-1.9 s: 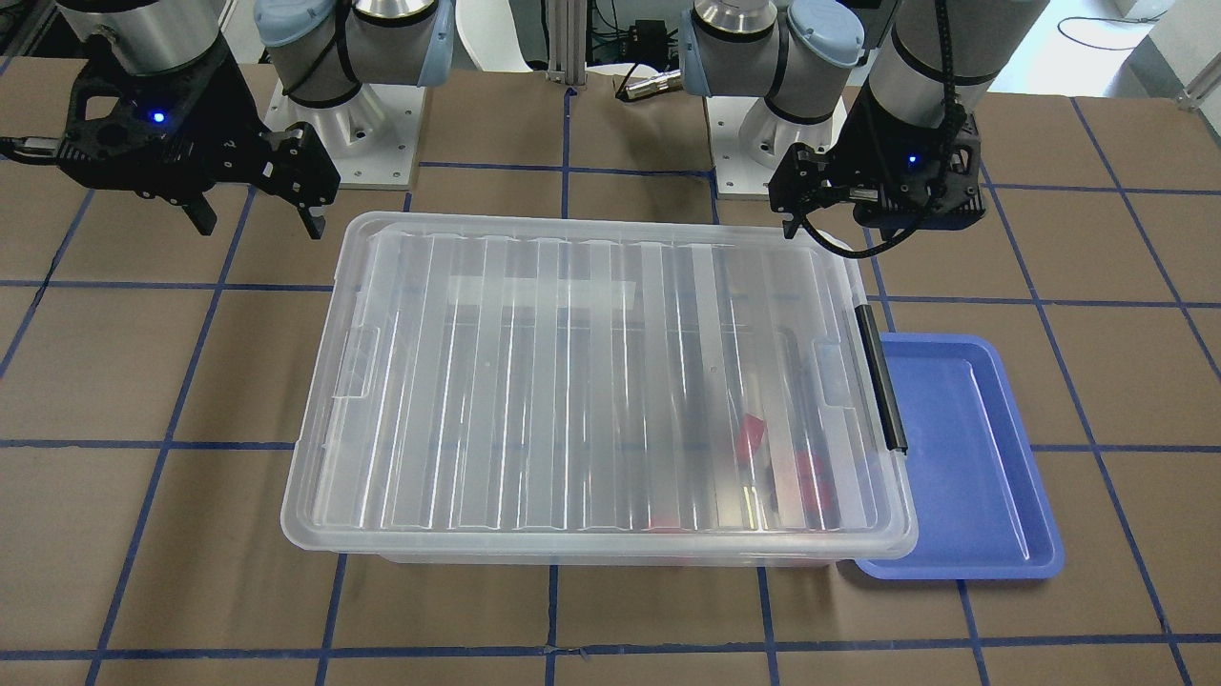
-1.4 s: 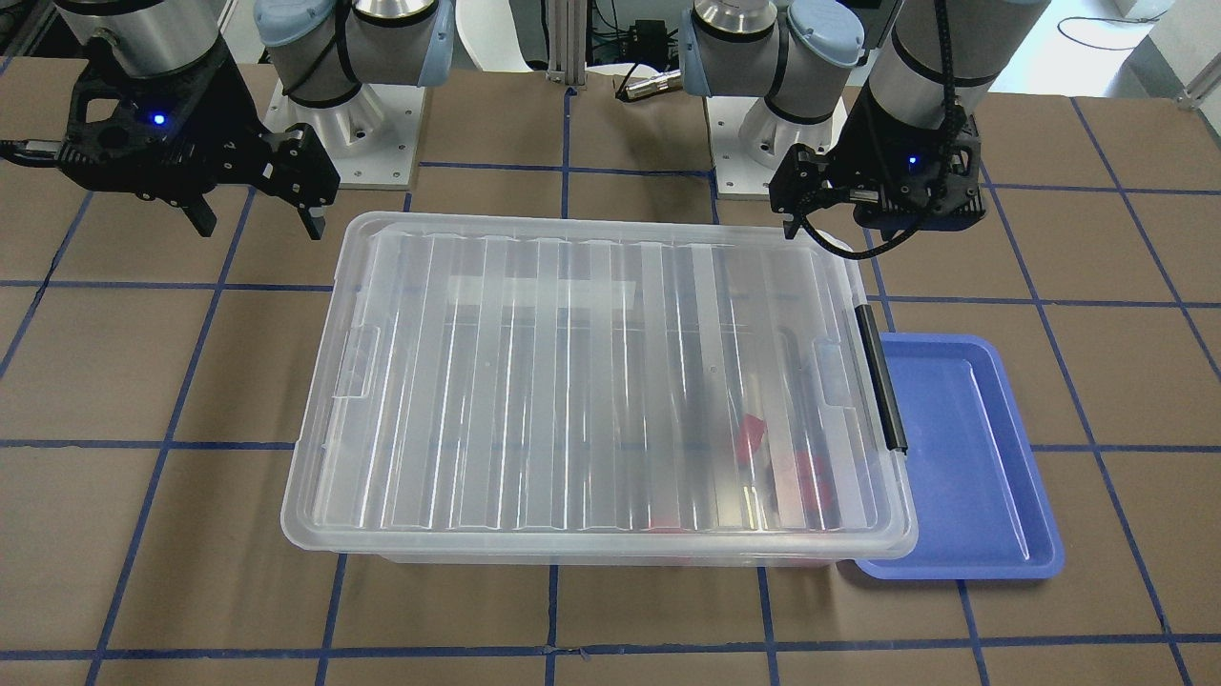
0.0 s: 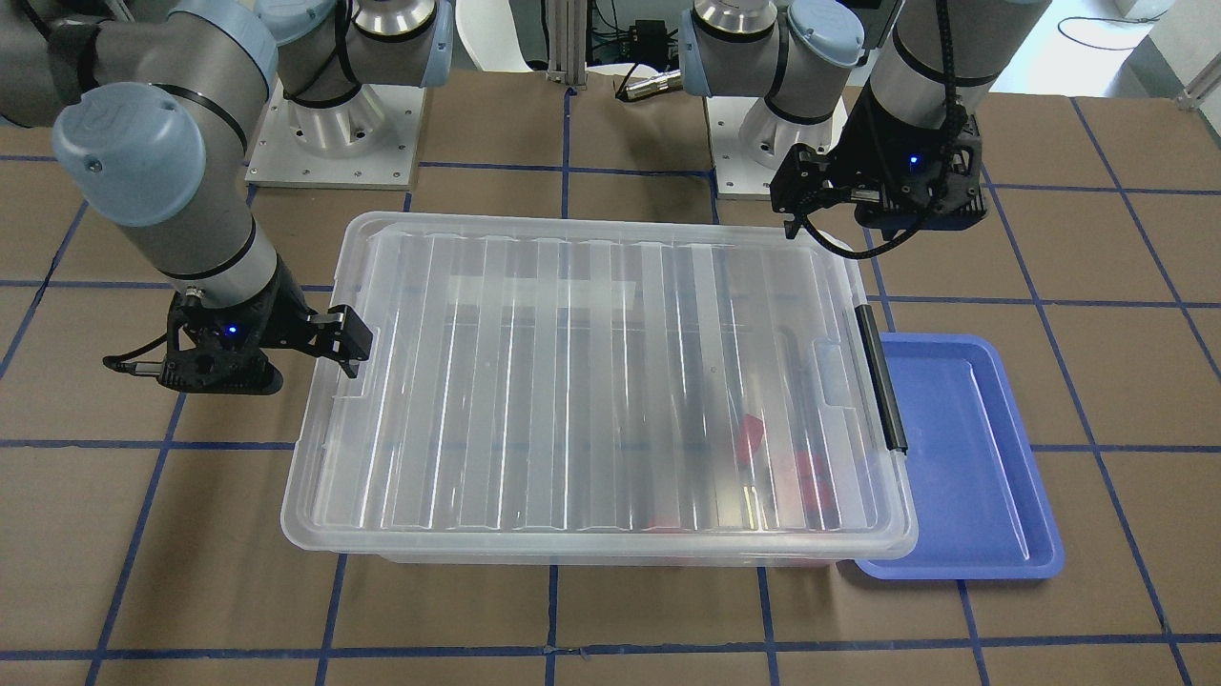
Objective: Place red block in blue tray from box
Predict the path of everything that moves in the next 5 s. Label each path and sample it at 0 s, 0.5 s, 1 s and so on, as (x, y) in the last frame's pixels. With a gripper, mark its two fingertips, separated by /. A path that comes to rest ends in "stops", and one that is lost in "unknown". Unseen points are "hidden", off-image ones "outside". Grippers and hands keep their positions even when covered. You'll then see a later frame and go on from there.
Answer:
clear plastic box lid: (599, 381) (571, 380) (542, 380) (511, 379) (469, 377) (428, 375) (400, 373) (386, 371) (376, 370) stops
robot's left gripper: (874, 239)/(787, 237) (873, 238)/(787, 236) (873, 238)/(787, 236) (872, 238)/(786, 236) (871, 241)/(784, 238) (868, 249)/(782, 245) (882, 284)/(800, 280) (871, 338)/(796, 335) (844, 368)/(786, 360) (811, 393)/(758, 383) (793, 412)/(744, 401)
robot's right gripper: (350, 368)/(267, 365) (350, 377)/(267, 377) (306, 382)/(222, 381) (250, 380)/(163, 383) (207, 374)/(117, 379) (163, 367)/(70, 376) (116, 358)/(24, 366) (111, 357)/(18, 364) (86, 340)/outside (22, 236)/outside (70, 212)/outside

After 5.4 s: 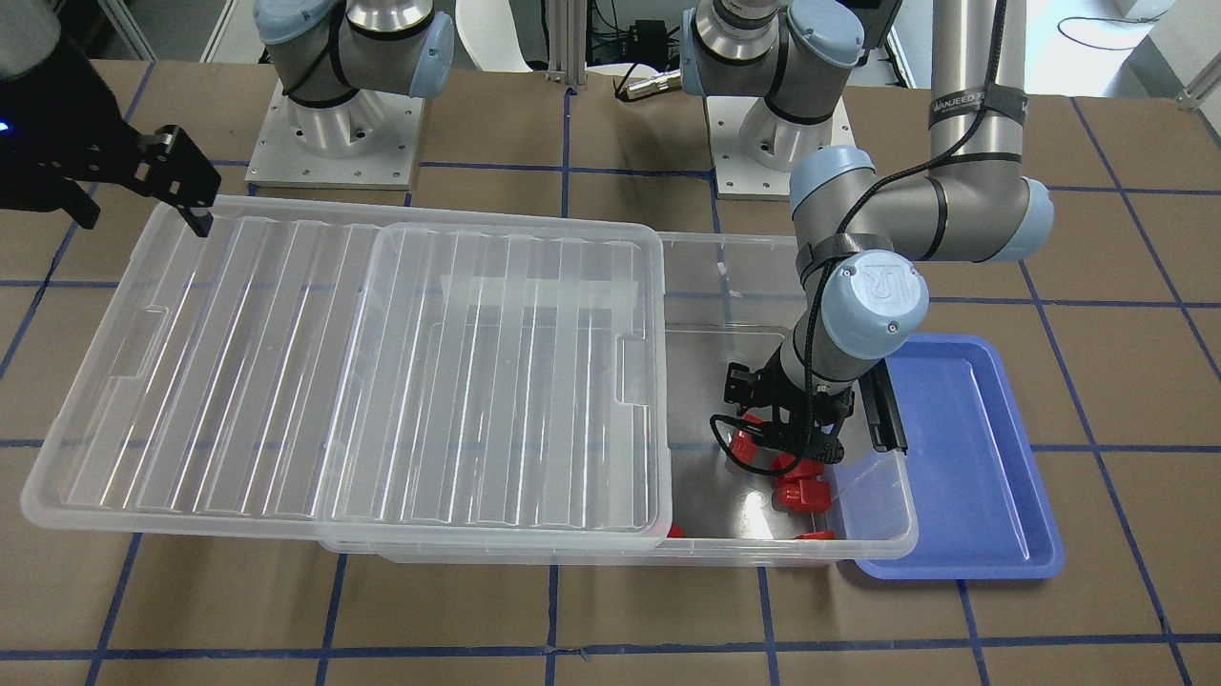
red block: (748, 438) (748, 438) (751, 437) (755, 436) (773, 432) (870, 412) (968, 392) (993, 422) (973, 451) (948, 457) (938, 458)
robot's left gripper: (784, 419)/(738, 408) (774, 432)/(729, 421) (770, 440)/(726, 428) (757, 443)/(733, 436) (766, 437)/(740, 430) (809, 396)/(779, 388) (965, 375)/(933, 373) (1016, 411)/(989, 412) (965, 443)/(941, 444) (941, 450)/(919, 450) (940, 454)/(914, 455)
robot's right gripper: (198, 229)/(93, 220) (250, 247)/(146, 238) (249, 249)/(144, 241) (248, 250)/(143, 242) (248, 251)/(143, 242) (245, 251)/(139, 243) (200, 247)/(90, 243) (50, 213)/outside outside (23, 264)/outside (66, 305)/outside

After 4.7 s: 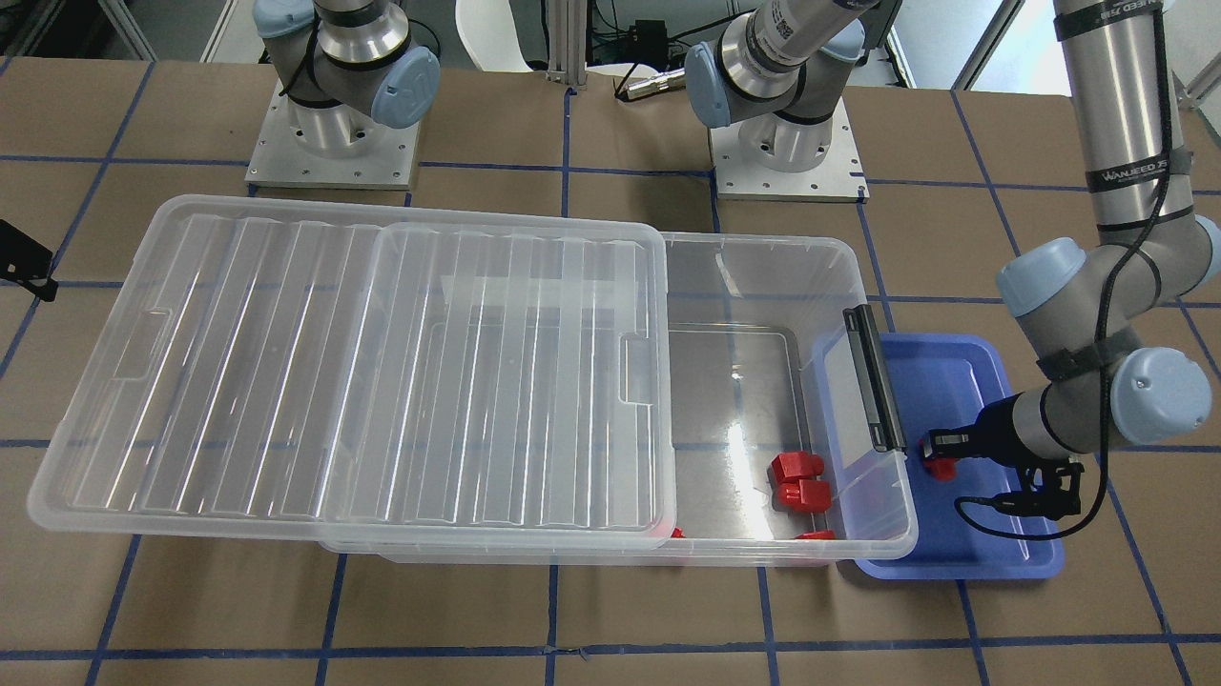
clear plastic box lid: (380, 370) (381, 370) (383, 371) (417, 374) (480, 377) (543, 381) (571, 381) (597, 381) stops
robot's left gripper: (939, 452)/(917, 452) (953, 454)/(910, 455) (996, 439)/(930, 439) (1052, 356)/(974, 356) (956, 303)/(867, 296) (867, 256)/(778, 245) (855, 258)/(769, 249) (864, 244)/(778, 235) stops
robot's right gripper: (44, 288)/outside (76, 309)/outside (100, 319)/(21, 316) (132, 329)/(52, 326) (197, 349)/(116, 343) (260, 367)/(177, 361) (304, 379)/(220, 376) (295, 383)/(207, 382) (262, 305)/(162, 304) (294, 225)/(191, 223) (311, 221)/(207, 220)

